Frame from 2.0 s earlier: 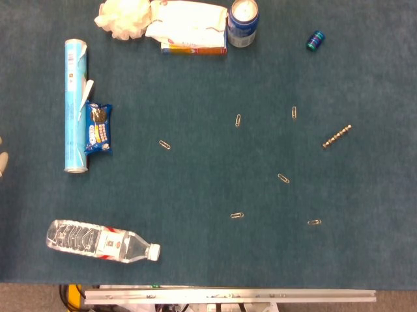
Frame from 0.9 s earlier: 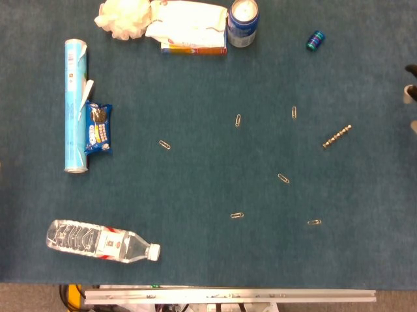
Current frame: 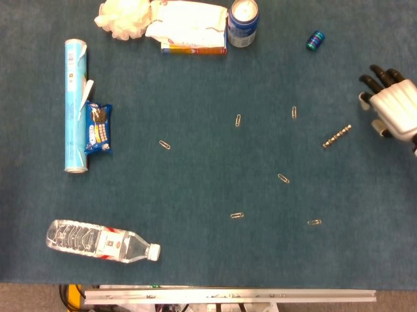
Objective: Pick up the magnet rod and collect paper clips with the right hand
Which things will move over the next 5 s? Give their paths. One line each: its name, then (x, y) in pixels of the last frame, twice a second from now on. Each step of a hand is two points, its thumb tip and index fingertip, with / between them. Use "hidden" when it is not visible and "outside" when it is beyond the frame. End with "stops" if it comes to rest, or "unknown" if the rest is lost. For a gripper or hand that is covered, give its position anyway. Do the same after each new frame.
right robot hand: (375, 123)/(365, 107) (360, 130)/(349, 116) (354, 132)/(345, 119) (351, 134)/(342, 122) (350, 135)/(342, 123) (347, 135)/(340, 125) (348, 135)/(342, 126) stops

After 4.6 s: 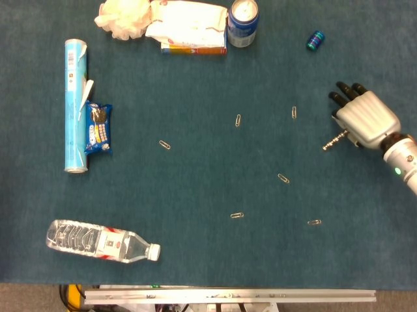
beaded metal magnet rod: (338, 138) (339, 136) (338, 130) (331, 115) (321, 103) (311, 104) (305, 110) (300, 123) (300, 130) (300, 133) (296, 139)
metal paper clip: (294, 112) (294, 112) (294, 112) (294, 112) (294, 112) (295, 113) (293, 118) (288, 131) (288, 137) (289, 140) (285, 146)
right robot hand: (349, 135)/(344, 129) (347, 134)/(343, 128) (344, 130)/(340, 124) (337, 115)/(332, 109) (326, 103)/(321, 98) (316, 104)/(311, 99) (310, 111)/(305, 105) (305, 125)/(301, 118) (305, 132)/(301, 126) (306, 135)/(302, 128) (301, 141)/(297, 135)

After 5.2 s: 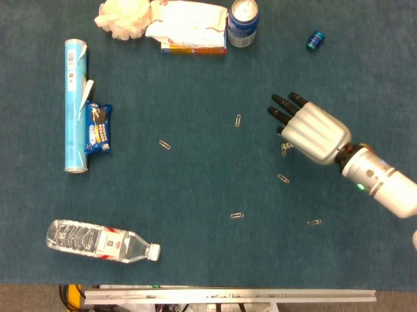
beaded metal magnet rod: (294, 144) (287, 155) (289, 168) (292, 177) (299, 187) (310, 201) (318, 214) (324, 220) (327, 212) (341, 177) (358, 171)
metal paper clip: (283, 150) (278, 162) (279, 175) (283, 182) (289, 191) (300, 206) (308, 218) (313, 225) (315, 217) (327, 184) (342, 172)
metal paper clip: (283, 178) (283, 178) (283, 178) (286, 185) (291, 194) (301, 209) (310, 221) (315, 227) (316, 219) (328, 184) (344, 171)
metal paper clip: (314, 222) (314, 222) (314, 222) (314, 222) (314, 222) (314, 222) (314, 222) (315, 222) (316, 215) (329, 180) (345, 170)
right robot hand: (299, 146)/(295, 139) (293, 157)/(289, 151) (293, 171)/(290, 164) (297, 179)/(294, 173) (304, 190)/(301, 183) (314, 204)/(312, 198) (323, 217)/(321, 211) (329, 222)/(327, 216) (332, 214)/(330, 208) (347, 179)/(345, 173) (363, 173)/(344, 154)

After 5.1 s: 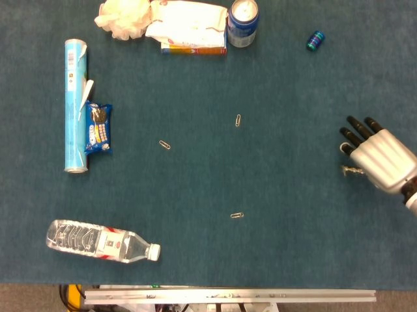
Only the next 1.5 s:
right robot hand: (366, 174)/(343, 151) (396, 170)/(370, 130) outside outside

